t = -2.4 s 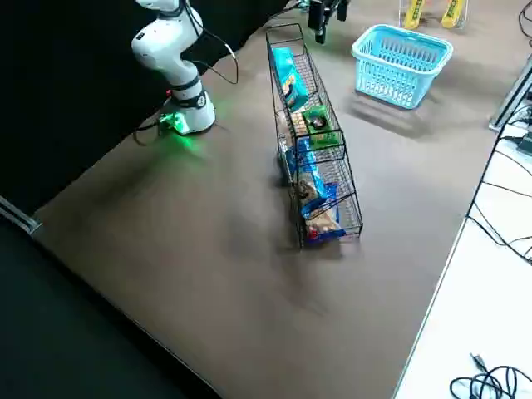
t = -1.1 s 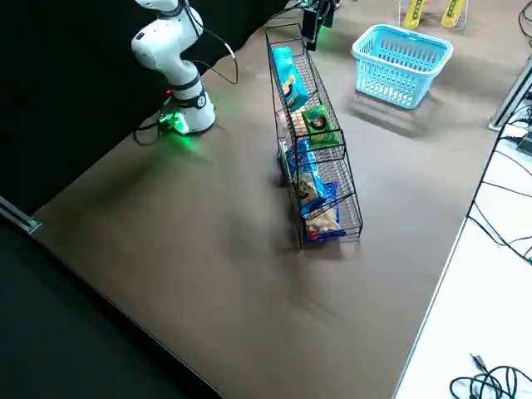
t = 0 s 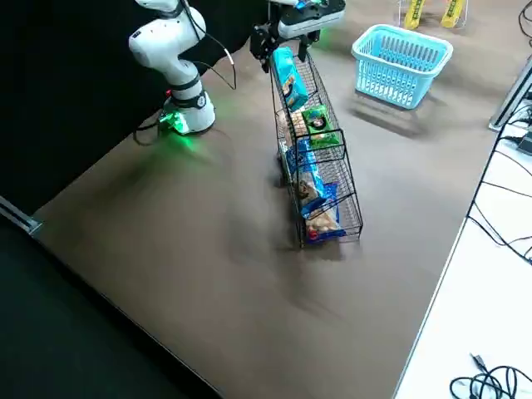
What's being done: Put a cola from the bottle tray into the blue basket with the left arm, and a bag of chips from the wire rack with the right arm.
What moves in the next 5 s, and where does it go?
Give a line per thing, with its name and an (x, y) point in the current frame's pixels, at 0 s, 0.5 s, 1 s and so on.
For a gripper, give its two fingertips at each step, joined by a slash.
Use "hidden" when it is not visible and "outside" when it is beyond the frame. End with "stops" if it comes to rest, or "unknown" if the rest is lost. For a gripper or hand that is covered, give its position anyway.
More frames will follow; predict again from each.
teal chip bag: (293, 88) (293, 88) (293, 88) (294, 88) (294, 88) (295, 89) (297, 84) (302, 65) (312, 44) (349, 14) (371, 11)
left gripper: (266, 72)/(303, 61) (271, 73)/(303, 65) (277, 75)/(304, 70) (282, 77)/(304, 75) (286, 81)/(302, 79) (290, 85)/(299, 83) (294, 83)/(298, 80) (299, 62)/(303, 59) (303, 44)/(308, 42) outside outside

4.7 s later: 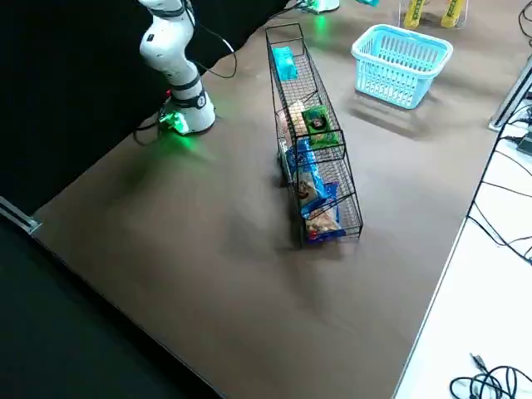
teal chip bag: (366, 0) (376, 22) (387, 43) (396, 64) (395, 69) (394, 75) stops
left gripper: outside outside outside (396, 39)/(402, 33) (388, 35)/(397, 24) (379, 31)/(392, 15) (365, 38)/(378, 18) (347, 49)/(360, 27) (338, 54)/(351, 30) (333, 54)/(346, 31) (327, 55)/(341, 31)

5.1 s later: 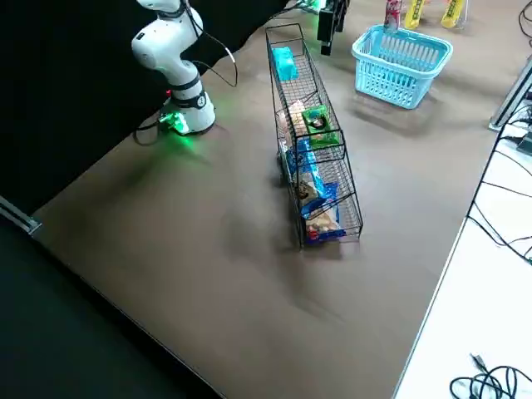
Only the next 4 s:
red cola bottle: (391, 14) (392, 33) (387, 46) (383, 53) (380, 58) (378, 61) stops
right gripper: outside (394, 7)/(397, 3) (388, 23)/(392, 18) (383, 33)/(388, 27) (379, 41)/(384, 33) (376, 46)/(382, 37) outside outside outside

